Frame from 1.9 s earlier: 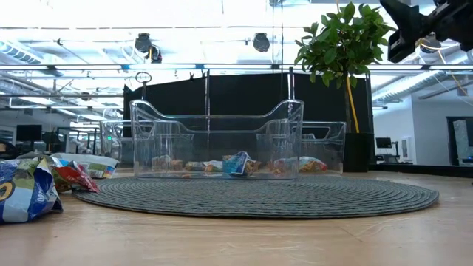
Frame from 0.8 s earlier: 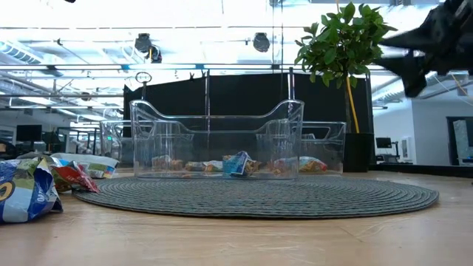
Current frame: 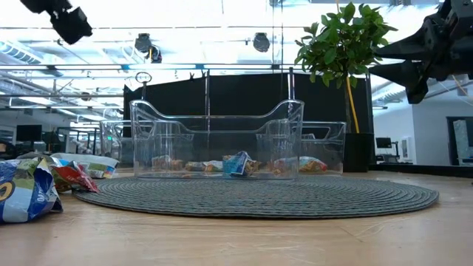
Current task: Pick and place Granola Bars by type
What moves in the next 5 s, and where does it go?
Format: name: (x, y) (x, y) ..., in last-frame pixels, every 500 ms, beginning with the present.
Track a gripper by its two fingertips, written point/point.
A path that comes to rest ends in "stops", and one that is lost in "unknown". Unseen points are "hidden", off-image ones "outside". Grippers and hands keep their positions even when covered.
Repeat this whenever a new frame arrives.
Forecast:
white-wrapped granola bar: hidden hidden hidden hidden hidden hidden hidden hidden hidden (62, 24) (146, 13)
robot's left gripper: (93, 38)/(72, 13) (68, 71)/(33, 44) (59, 115)/(20, 99) (14, 130)/outside outside outside outside outside outside outside (162, 13)/(162, 13)

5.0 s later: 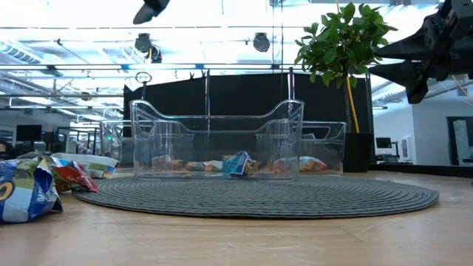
white-wrapped granola bar: (146, 13) (156, 49) (164, 80) (162, 107) (156, 130) (154, 145) (154, 156) (154, 161) stops
robot's left gripper: (162, 13)/(162, 13) (165, 57)/(164, 57) (167, 88)/(167, 88) (161, 115)/(161, 115) (153, 144)/(153, 144) (147, 162)/(147, 162) (155, 167)/(152, 167) (157, 164)/(147, 167) (168, 116)/(160, 123) (178, 52)/(184, 58) (184, 43)/(196, 41)

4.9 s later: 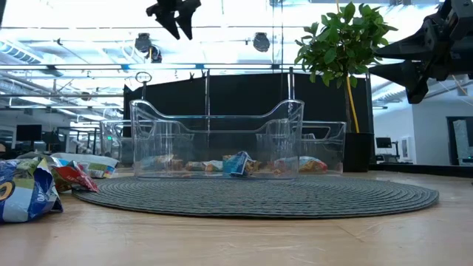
robot's left gripper: (181, 39)/(193, 39) (198, 62)/(210, 57) (204, 84)/(216, 81) (209, 103)/(220, 102) (208, 123)/(217, 124) (208, 142)/(216, 143) (203, 155)/(211, 156) (203, 161)/(210, 162) (204, 165)/(210, 166) (204, 165)/(210, 166) (208, 165)/(208, 165)

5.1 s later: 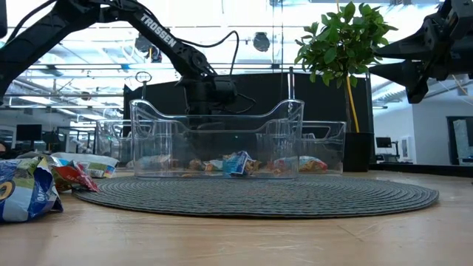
white-wrapped granola bar: (212, 165) (211, 159) (221, 123) (211, 78) (186, 54) (153, 74) (145, 103) (143, 126) (143, 141) (142, 152) (142, 159)
robot's left gripper: (208, 165)/(208, 165) (206, 158)/(206, 158) (215, 120)/(215, 120) (199, 79)/(199, 79) (183, 48)/(183, 48) (136, 74)/(136, 74) (134, 103)/(134, 103) (141, 122)/(141, 122) (140, 135)/(140, 135) (132, 156)/(132, 156) (134, 156)/(132, 156)

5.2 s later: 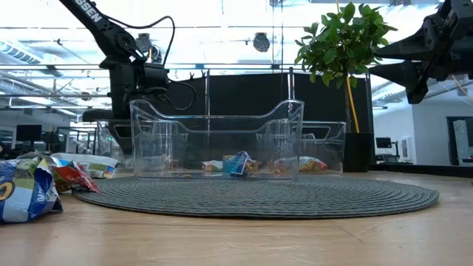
robot's left gripper: (135, 156)/(132, 156) (148, 139)/(138, 141) (170, 92)/(169, 92) (184, 51)/(190, 47) (208, 45)/(219, 38) (220, 72)/(231, 68) (224, 102)/(234, 98) (224, 122)/(234, 120) (217, 147)/(225, 147) (216, 160)/(225, 160) (213, 169)/(221, 169)

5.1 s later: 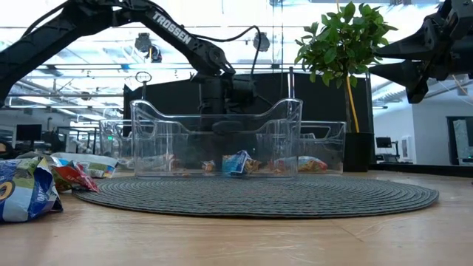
white-wrapped granola bar: (231, 166) (231, 164) (231, 160) (237, 131) (234, 93) (214, 76) (183, 83) (163, 99) (153, 120) (151, 133) (148, 145)
robot's left gripper: (213, 169)/(220, 169) (217, 169)/(217, 169) (215, 168)/(215, 168) (223, 136)/(223, 136) (223, 93)/(223, 93) (201, 68)/(201, 68) (167, 84)/(167, 84) (148, 101)/(148, 101) (142, 118)/(141, 119) (139, 131)/(139, 131) (140, 144)/(139, 144)

